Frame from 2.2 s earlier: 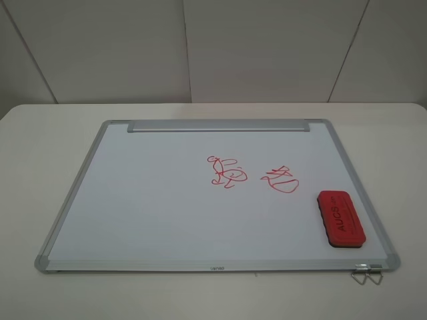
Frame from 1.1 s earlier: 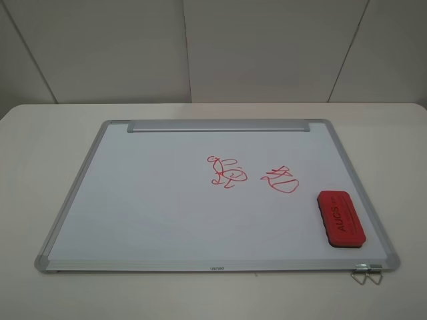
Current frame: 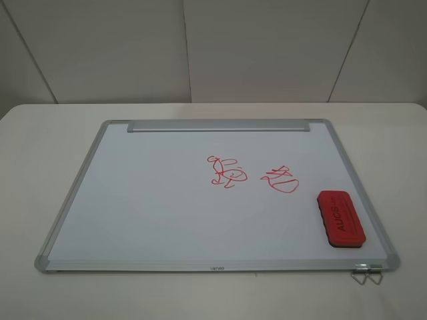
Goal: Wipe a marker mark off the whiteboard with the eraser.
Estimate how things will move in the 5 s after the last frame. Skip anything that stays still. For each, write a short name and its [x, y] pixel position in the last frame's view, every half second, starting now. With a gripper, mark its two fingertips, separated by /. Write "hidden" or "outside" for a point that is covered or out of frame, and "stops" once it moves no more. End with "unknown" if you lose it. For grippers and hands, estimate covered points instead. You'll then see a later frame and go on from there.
red whiteboard eraser: [342, 219] [342, 219] [342, 219] [342, 219] [342, 219] [342, 219] [340, 212] [336, 201] [313, 159] [253, 170] [203, 180]
black robot gripper: outside [332, 188]/[390, 200] [327, 205]/[383, 212] [316, 210]/[370, 216] [313, 213]/[365, 218] [312, 215]/[362, 220] [313, 211]/[359, 214] [315, 202]/[355, 201] [296, 161]/[332, 158] [238, 173]/[270, 165] [190, 183]/[218, 172]

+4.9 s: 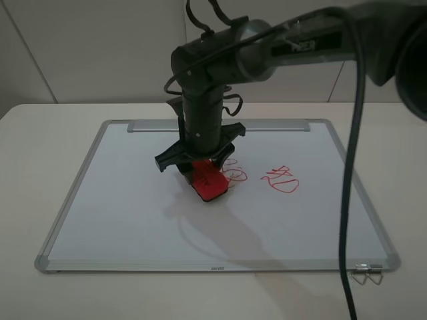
red whiteboard eraser: [203, 179] [205, 181] [209, 179] [224, 163] [242, 152] [240, 158] [238, 165] [224, 178] [224, 192] [258, 197] [292, 202]
black robot gripper: [189, 183]/[218, 171] [192, 185]/[220, 173] [195, 184]/[224, 172] [210, 168]/[237, 158] [228, 156]/[254, 146] [226, 163]/[253, 153] [224, 171]/[251, 160] [210, 185]/[237, 172] [210, 199]/[239, 185] [242, 201]/[274, 191] [274, 204]/[309, 197]

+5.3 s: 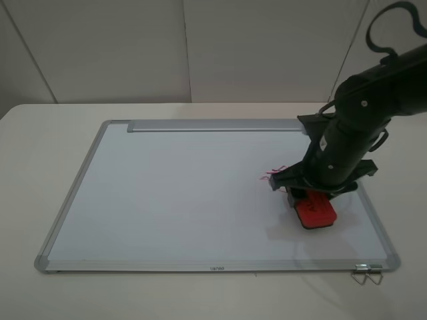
red whiteboard eraser: [311, 205] [325, 211] [338, 217] stops
black robot gripper: [292, 205]/[329, 200] [302, 212]/[347, 207] [313, 219]/[366, 214] [332, 180]/[393, 180] outside outside outside outside outside outside outside

